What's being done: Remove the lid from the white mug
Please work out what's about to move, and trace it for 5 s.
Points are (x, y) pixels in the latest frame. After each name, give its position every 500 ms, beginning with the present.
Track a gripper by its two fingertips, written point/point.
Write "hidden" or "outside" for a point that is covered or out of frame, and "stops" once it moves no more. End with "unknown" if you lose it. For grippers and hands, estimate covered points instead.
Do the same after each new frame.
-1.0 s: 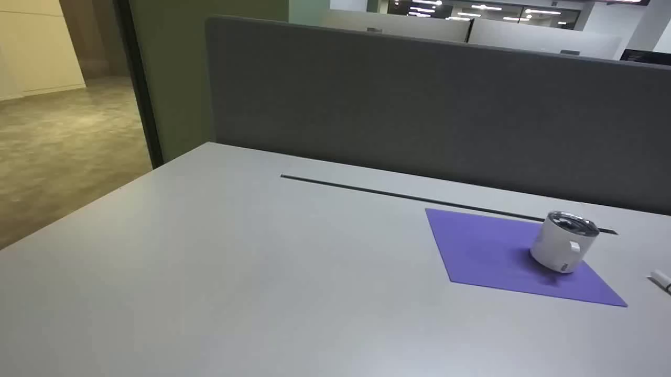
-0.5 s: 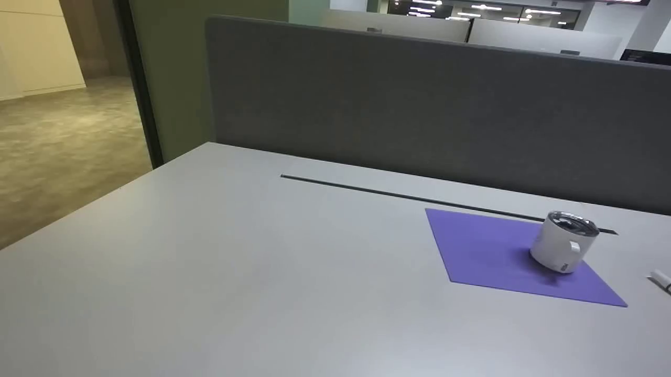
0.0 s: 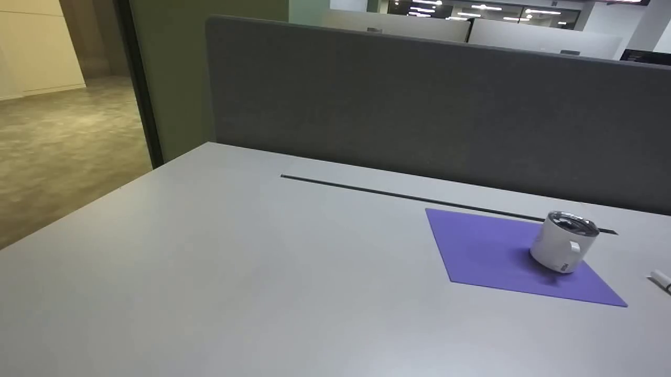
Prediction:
black robot gripper: outside (661, 85)/(667, 87) (630, 98)/(639, 100) (626, 103)/(636, 106) (619, 117)/(629, 119) (622, 162)/(631, 164) (625, 170)/(635, 173) (612, 185)/(621, 187) (594, 202)/(602, 204) (576, 219)/(582, 221) (566, 223)/(571, 224)

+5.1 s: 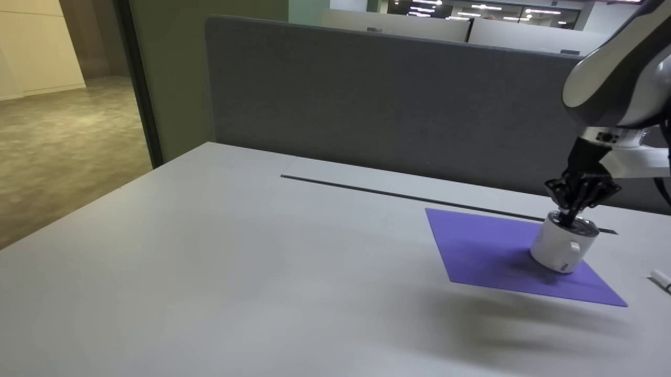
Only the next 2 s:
black robot gripper: (563, 224)/(568, 225) (564, 224)/(569, 225) (567, 225)/(572, 226) (583, 204)/(598, 205) (602, 180)/(627, 180)

